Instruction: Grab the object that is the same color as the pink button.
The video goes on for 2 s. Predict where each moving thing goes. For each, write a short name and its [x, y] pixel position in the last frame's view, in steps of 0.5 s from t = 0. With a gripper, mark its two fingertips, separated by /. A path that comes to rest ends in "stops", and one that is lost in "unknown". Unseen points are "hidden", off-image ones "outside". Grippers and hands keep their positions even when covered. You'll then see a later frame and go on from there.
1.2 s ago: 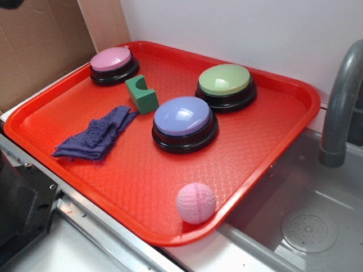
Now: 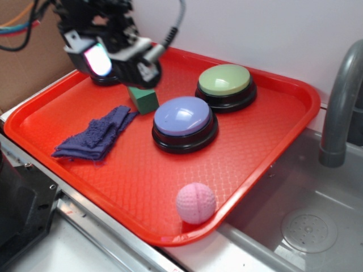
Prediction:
robot's right gripper: [113, 79]/[152, 85] [169, 160]/[215, 161] [194, 212]/[245, 214] [204, 215]/[239, 216] [194, 208]/[222, 212]

